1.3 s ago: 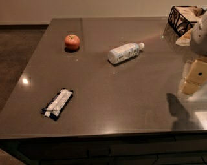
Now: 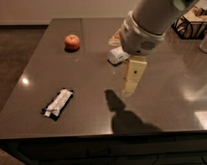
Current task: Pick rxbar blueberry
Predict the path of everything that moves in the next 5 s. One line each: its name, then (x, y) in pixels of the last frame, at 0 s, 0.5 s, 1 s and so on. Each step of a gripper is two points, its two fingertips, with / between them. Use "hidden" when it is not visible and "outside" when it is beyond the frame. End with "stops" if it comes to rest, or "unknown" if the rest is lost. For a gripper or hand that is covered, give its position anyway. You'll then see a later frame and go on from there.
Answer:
blue and white snack bar: (58, 104) (58, 104) (58, 104) (58, 104) (58, 104) (58, 104) (59, 102) (60, 99) (66, 90) (69, 79) (72, 68)
robot gripper: (127, 95)/(110, 43) (108, 102)/(85, 52) (93, 108)/(67, 61) (81, 113)/(55, 70) (76, 116)/(50, 77) (73, 115)/(53, 83) (71, 109)/(57, 87) (69, 100)/(62, 89) (74, 90)/(70, 82) (79, 79)/(74, 71) (83, 69)/(79, 60)

